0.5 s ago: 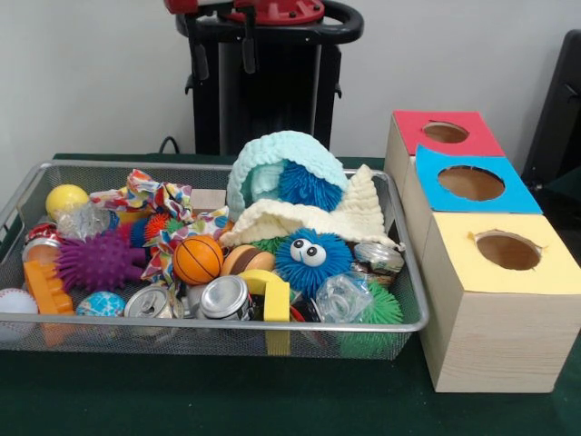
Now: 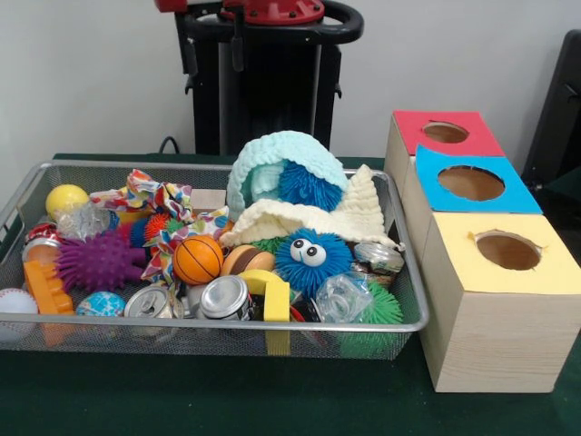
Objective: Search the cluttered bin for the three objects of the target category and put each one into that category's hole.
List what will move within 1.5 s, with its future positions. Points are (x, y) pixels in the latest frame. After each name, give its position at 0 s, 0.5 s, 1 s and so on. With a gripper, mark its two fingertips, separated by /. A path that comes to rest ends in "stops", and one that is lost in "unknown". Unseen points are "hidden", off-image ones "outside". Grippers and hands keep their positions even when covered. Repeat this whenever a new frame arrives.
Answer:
gripper: (226, 67)/(190, 72) (165, 102)/(128, 105) (139, 142)/(104, 145) (131, 172)/(97, 175)

